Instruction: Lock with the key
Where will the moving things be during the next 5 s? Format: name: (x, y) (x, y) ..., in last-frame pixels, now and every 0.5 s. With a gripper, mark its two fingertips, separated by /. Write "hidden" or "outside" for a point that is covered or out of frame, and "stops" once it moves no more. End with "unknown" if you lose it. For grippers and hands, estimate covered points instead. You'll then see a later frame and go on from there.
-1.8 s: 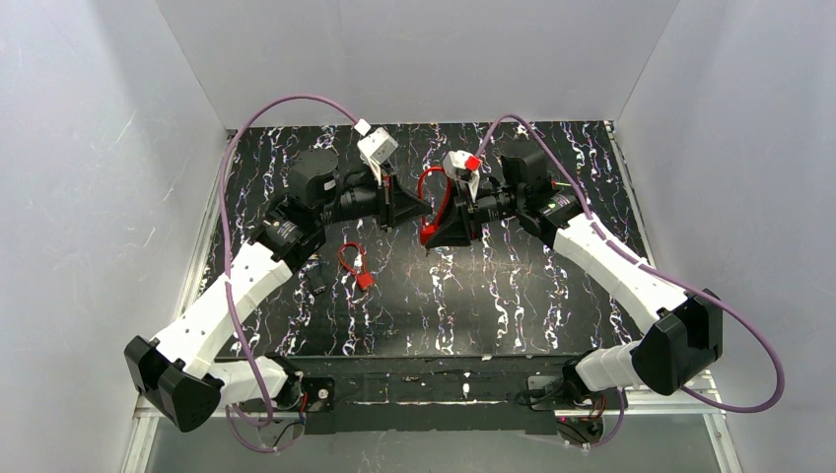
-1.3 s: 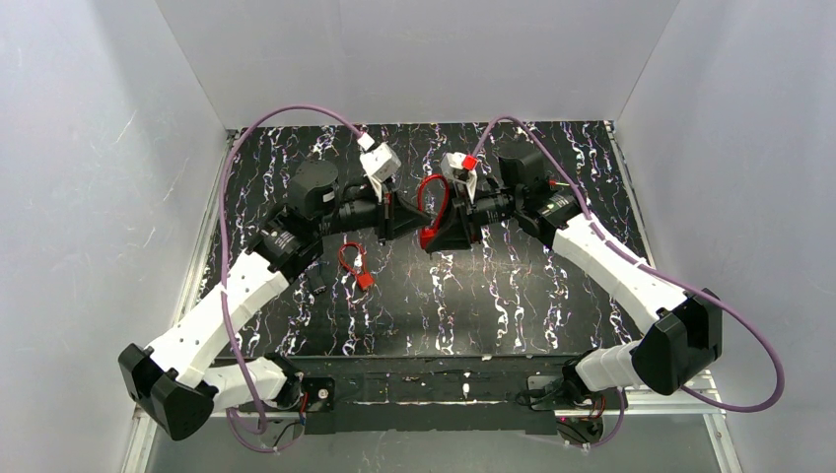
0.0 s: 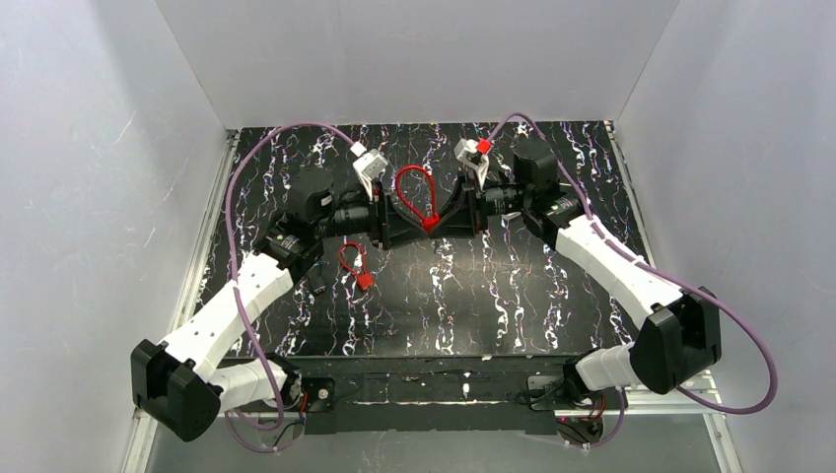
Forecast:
red cable padlock: (419, 200) (420, 202) (421, 205) (422, 207) (428, 194) (435, 179) (440, 161) stops
small silver key: hidden hidden hidden (432, 227) (433, 224) (435, 220) (432, 202) stops
left gripper: (426, 229)/(426, 234) (429, 224)/(429, 229) (432, 219)/(432, 225) (435, 215)/(435, 220) (429, 205)/(428, 211) (421, 195)/(420, 201) (418, 205)/(417, 210) (425, 197)/(425, 203) stops
right gripper: (432, 223)/(430, 236) (432, 225)/(429, 240) (432, 227)/(428, 244) (431, 228)/(427, 248) (433, 217)/(430, 233) (436, 204)/(434, 215) (432, 184)/(432, 192) (427, 182)/(428, 190) stops

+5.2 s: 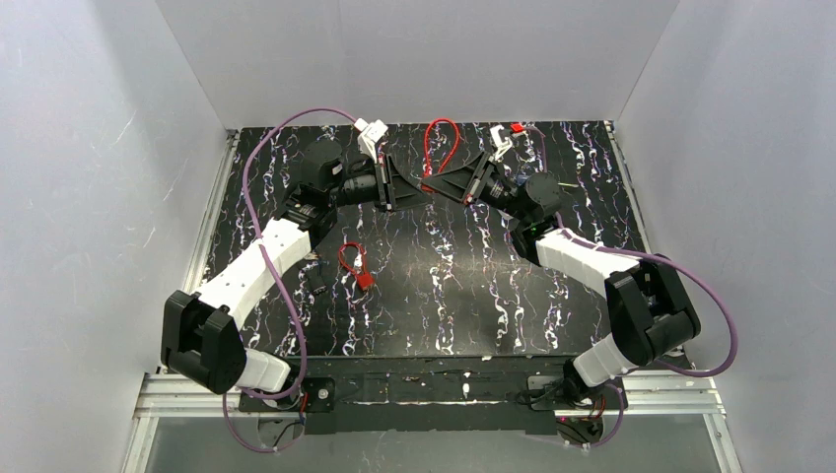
red cable padlock: (439, 157) (438, 154) (438, 153) (439, 153) (439, 153) (440, 150) (442, 146) (444, 145) (450, 131) stops
small silver key: (428, 197) (428, 196) (428, 195) (428, 196) (428, 197) (430, 194) (431, 191) (430, 188) (430, 174) stops
left gripper: (430, 195)/(430, 199) (428, 192)/(428, 196) (428, 189)/(428, 195) (429, 191)/(429, 196) (428, 195)/(428, 199) (430, 192)/(430, 195) (432, 188)/(432, 192) (431, 192)/(431, 196) (430, 212)/(431, 219) (423, 197)/(423, 204) (419, 173)/(419, 178)
right gripper: (423, 178)/(425, 187) (423, 177)/(425, 185) (423, 176)/(425, 184) (423, 176)/(425, 184) (422, 176)/(424, 183) (423, 171)/(424, 180) (425, 167)/(425, 176) (425, 166)/(425, 175) (433, 152)/(433, 162) stops

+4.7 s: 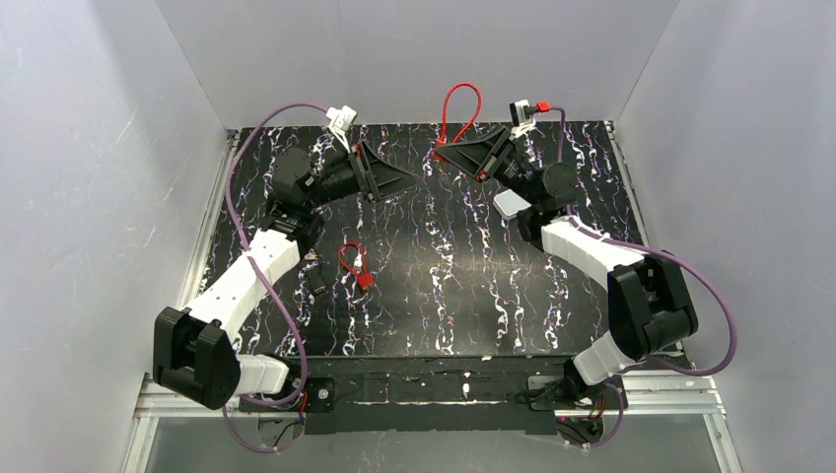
red cable padlock: (455, 123) (452, 127) (448, 128) (445, 129) (446, 129) (446, 130) (440, 136) (438, 141) (442, 137) (455, 131) (445, 204)
small silver key: (431, 167) (428, 171) (428, 174) (428, 178) (428, 178) (428, 179) (428, 184) (427, 186) (422, 198) (428, 240) (376, 226)
left gripper: (417, 176)/(417, 182) (422, 170)/(422, 175) (428, 170)/(428, 175) (431, 170)/(431, 175) (431, 170)/(431, 175) (432, 170)/(432, 175) (430, 177)/(430, 181) (428, 180)/(428, 184) (421, 191)/(421, 195) (428, 236)/(428, 240) (376, 221)/(376, 225)
right gripper: (438, 146)/(438, 155) (434, 152)/(434, 159) (430, 153)/(430, 162) (427, 154)/(427, 163) (427, 154)/(427, 163) (426, 154)/(426, 163) (423, 158)/(423, 166) (423, 160)/(423, 169) (425, 158)/(426, 167) (440, 152)/(440, 161) (443, 225)/(443, 234)

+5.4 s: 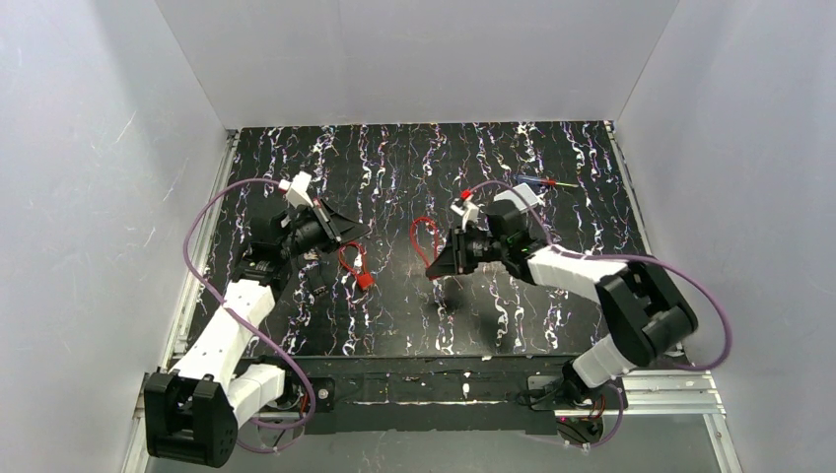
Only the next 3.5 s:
red cable padlock: (426, 251) (408, 262) (403, 268) stops
small silver key: (359, 229) (364, 236) (371, 240) (379, 242) (392, 255) (401, 266) stops
left gripper: (358, 223)/(358, 227) (364, 231)/(364, 235) (371, 234)/(370, 238) (379, 237)/(378, 240) (394, 248)/(391, 251) (406, 255)/(401, 257) (400, 238)/(394, 241) (371, 201)/(368, 208)
right gripper: (428, 268)/(430, 277) (410, 278)/(414, 286) (415, 268)/(418, 276) (435, 248)/(435, 256) (457, 245)/(458, 252) (472, 242)/(474, 249) (479, 234)/(480, 242) (491, 220)/(491, 227)

